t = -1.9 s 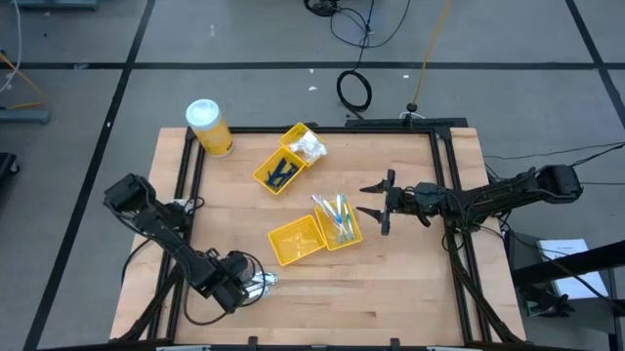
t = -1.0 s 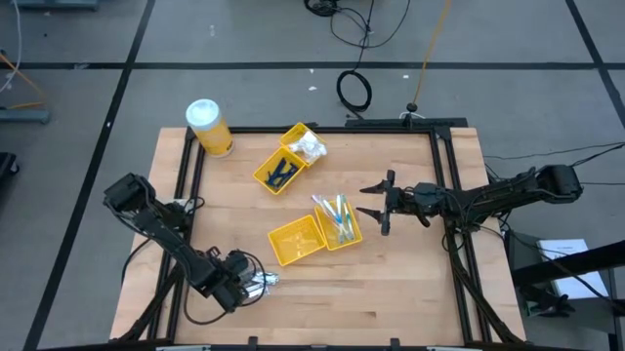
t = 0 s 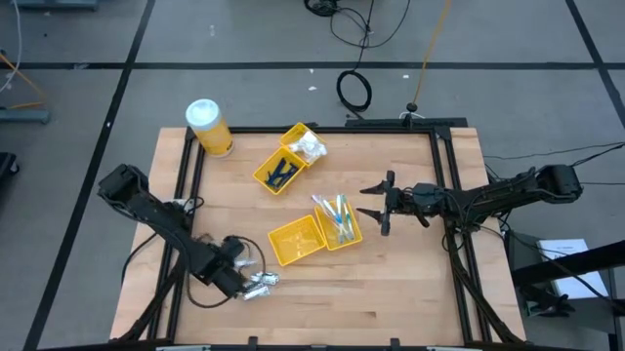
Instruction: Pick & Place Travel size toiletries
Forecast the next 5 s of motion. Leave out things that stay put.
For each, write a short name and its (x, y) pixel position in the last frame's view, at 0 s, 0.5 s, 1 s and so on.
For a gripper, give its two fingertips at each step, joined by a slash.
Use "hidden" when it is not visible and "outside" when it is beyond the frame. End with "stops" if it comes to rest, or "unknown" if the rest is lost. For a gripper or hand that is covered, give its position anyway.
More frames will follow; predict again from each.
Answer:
small silver toothpaste tube: hidden hidden (248, 272) (250, 271) (254, 267) hidden hidden (304, 248) stops
robot's left gripper: (225, 261)/(226, 262) (225, 260)/(226, 262) (223, 257)/(232, 263) (224, 266)/(227, 268) (241, 246)/(242, 247) (297, 232)/(297, 233) (295, 238)/(296, 242) (295, 239)/(297, 243) (272, 243)/(274, 247) (243, 261)/(245, 265) (245, 263)/(248, 268)

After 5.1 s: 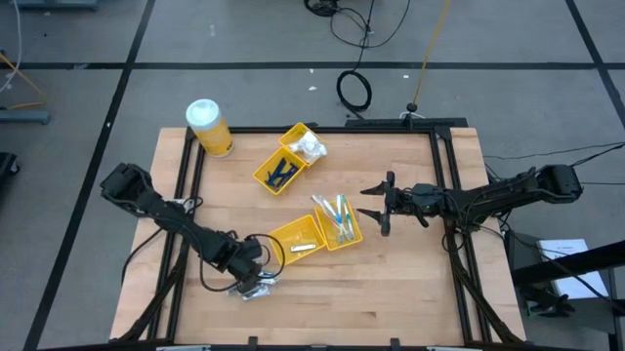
small silver toothpaste tube: hidden hidden (252, 263) (265, 254) (287, 241) (297, 244) (299, 251) stops
robot's left gripper: (244, 261)/(247, 268) (248, 260)/(250, 270) (248, 265)/(249, 267) (267, 260)/(267, 262) (287, 238)/(288, 241) (294, 239)/(296, 244) (277, 237)/(282, 253) (268, 258)/(271, 275) (263, 263)/(268, 277) (259, 262)/(263, 276) (249, 263)/(255, 276)

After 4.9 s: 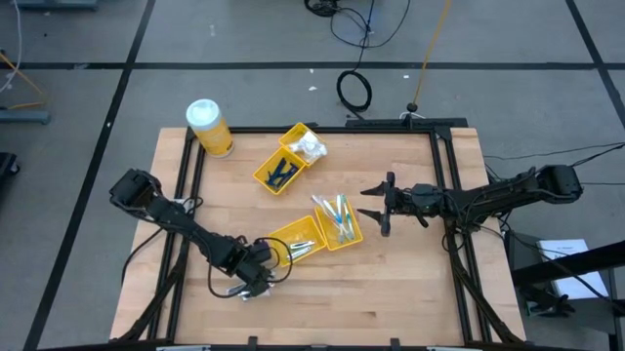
small silver toothpaste tube: (266, 275) (266, 274) (267, 273) (267, 271) (266, 261) (276, 246) (296, 231) (300, 235) stops
robot's left gripper: (250, 263)/(256, 275) (255, 262)/(257, 276) (260, 260)/(261, 274) (260, 268)/(260, 270) (256, 272)/(256, 275) (282, 246)/(283, 248) (290, 236)/(291, 237) (294, 233)/(296, 238) (287, 227)/(292, 240) (270, 261)/(270, 276) (263, 283)/(264, 295)

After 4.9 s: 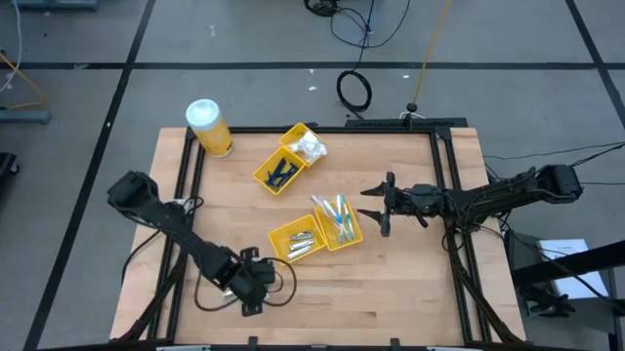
small silver toothpaste tube: (255, 295) hidden hidden hidden hidden hidden hidden hidden hidden (262, 281) (262, 281)
robot's left gripper: (266, 280)/(266, 292) (253, 278)/(254, 289) (250, 271)/(251, 281) (254, 265)/(256, 275) (255, 263)/(257, 272) (258, 268)/(258, 269) (259, 263)/(260, 263) (266, 251)/(266, 251) (300, 233)/(300, 233) (302, 236)/(302, 236) (299, 240)/(301, 243)

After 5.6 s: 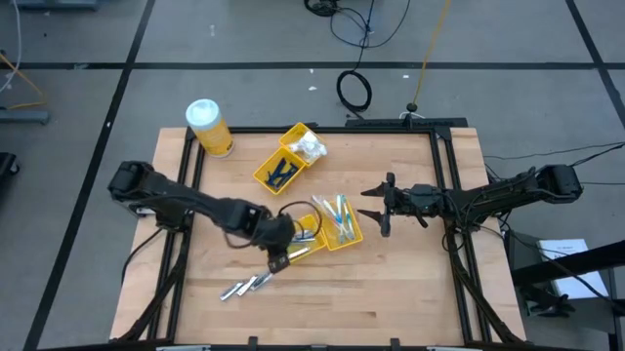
robot's left gripper: (284, 242)/(288, 252) (272, 272)/(276, 283) (262, 280)/(267, 290) (264, 276)/(271, 285) (254, 278)/(264, 284) (247, 280)/(257, 286) (247, 284)/(257, 289) (254, 285)/(264, 291) (257, 284)/(266, 291) (251, 278)/(260, 285) (259, 277)/(267, 285)

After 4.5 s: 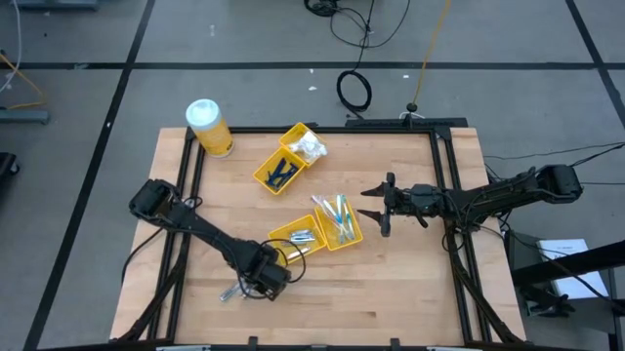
robot's left gripper: (251, 278)/(260, 285) (259, 277)/(267, 285) (260, 282)/(267, 291) (253, 286)/(260, 295) (256, 286)/(257, 287) (281, 281)/(281, 283) (292, 246)/(293, 248) (290, 237)/(292, 242) (289, 233)/(294, 244) (253, 247)/(262, 261) (222, 288)/(233, 301)

